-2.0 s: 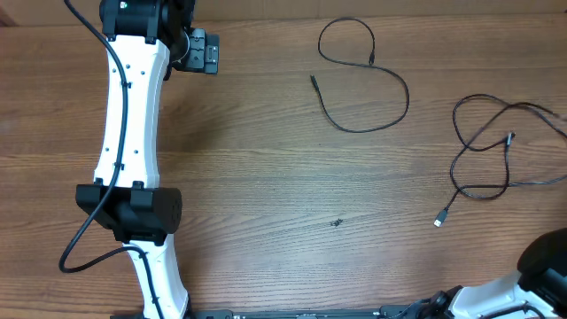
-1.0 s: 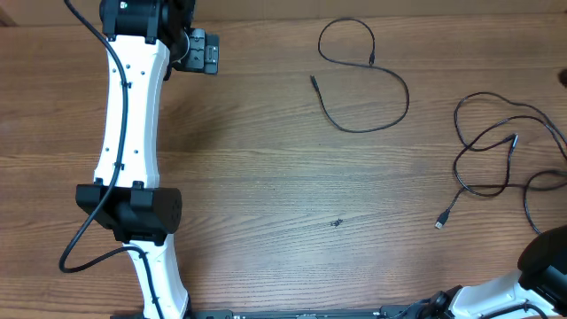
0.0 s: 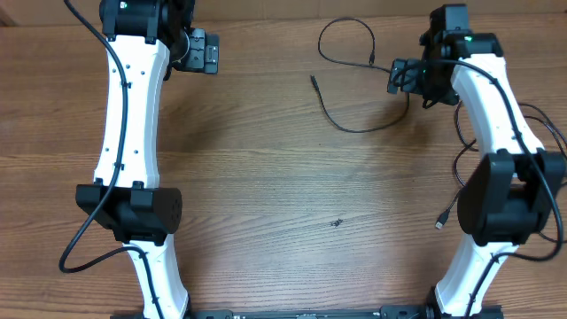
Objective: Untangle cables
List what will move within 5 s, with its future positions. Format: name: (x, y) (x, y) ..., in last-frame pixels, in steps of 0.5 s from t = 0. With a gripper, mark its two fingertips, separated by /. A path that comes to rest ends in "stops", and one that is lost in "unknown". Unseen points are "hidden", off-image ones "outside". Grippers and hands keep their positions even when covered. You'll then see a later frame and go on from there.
short black cable: (361, 76) (361, 76) (365, 76) (425, 68) (485, 61) (516, 68) (524, 76) stops
robot's right gripper: (392, 88)/(432, 96) (389, 103)/(417, 109) (399, 110)/(403, 110) (405, 87)/(405, 87) (555, 24)/(555, 24) outside outside (425, 51)/(468, 71) (331, 109)/(378, 101) (326, 121)/(374, 113) (326, 122)/(375, 114)

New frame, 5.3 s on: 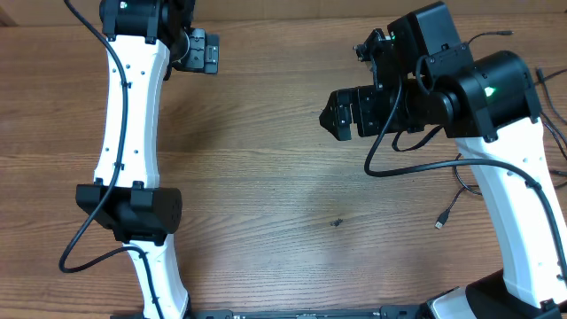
robot's left gripper: (161, 60)/(210, 63) (161, 60)/(210, 63) (193, 57)/(242, 65) (212, 16)/(275, 31) (223, 5)/(286, 25) (181, 75)/(239, 96) (161, 147)/(216, 164) (162, 172)/(211, 183) (156, 187)/(201, 186) stops

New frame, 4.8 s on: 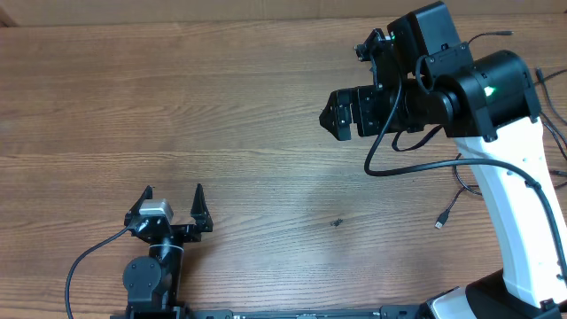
robot's right gripper: (326, 121)/(375, 114) (326, 121)/(375, 114) (323, 94)/(372, 86) (320, 93)/(367, 82) (337, 115)/(382, 102) (364, 126)/(410, 111) (383, 149)/(429, 131) (385, 172)/(430, 153) (388, 181)/(434, 163) (386, 184)/(430, 167) (377, 190)/(420, 176)

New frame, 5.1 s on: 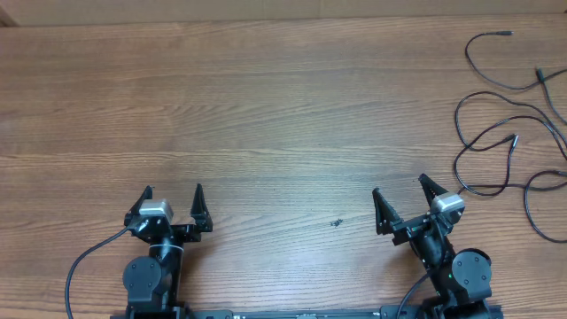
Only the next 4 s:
robot's right gripper: (377, 190)/(420, 176) (377, 191)/(421, 175) (378, 190)/(423, 175) (393, 183)/(438, 175) stops

